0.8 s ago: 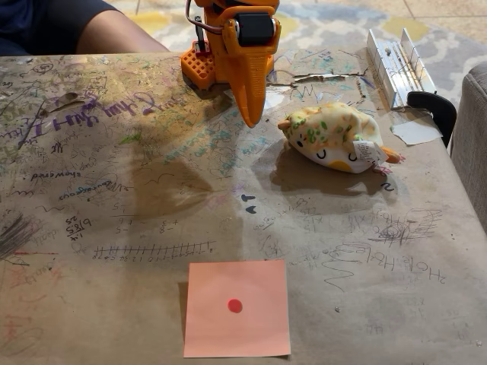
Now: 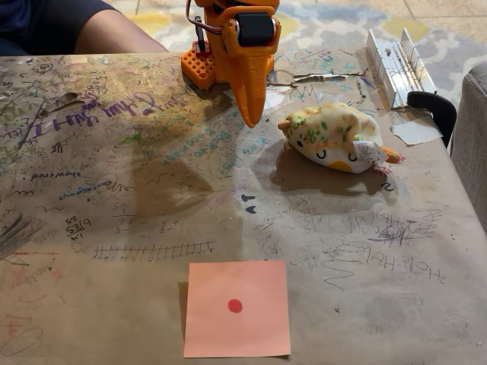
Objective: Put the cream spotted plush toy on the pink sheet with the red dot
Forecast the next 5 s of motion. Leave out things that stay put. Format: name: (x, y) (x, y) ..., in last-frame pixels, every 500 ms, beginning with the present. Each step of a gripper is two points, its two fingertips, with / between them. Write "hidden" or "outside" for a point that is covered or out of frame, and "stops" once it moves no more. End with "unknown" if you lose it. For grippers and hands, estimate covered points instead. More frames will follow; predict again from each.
cream spotted plush toy: (335, 138) (335, 138) (335, 138) (337, 136) (337, 136) (331, 143) (319, 139) (308, 58) hidden hidden hidden
gripper: (256, 125)/(256, 125) (256, 125)/(256, 125) (263, 127)/(269, 125) (281, 126)/(310, 139) (330, 92)/(369, 95) (307, 129)/(343, 141) (309, 128)/(313, 130) (302, 67)/(303, 67) outside outside outside

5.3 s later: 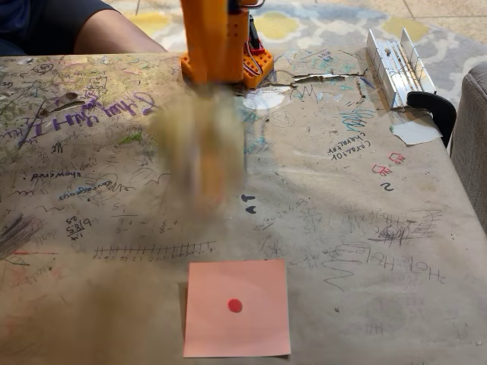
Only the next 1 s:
cream spotted plush toy: (199, 146) (195, 193) (190, 240)
gripper: (206, 75)/(208, 71) (240, 102)/(264, 106) (255, 75)/(255, 75)

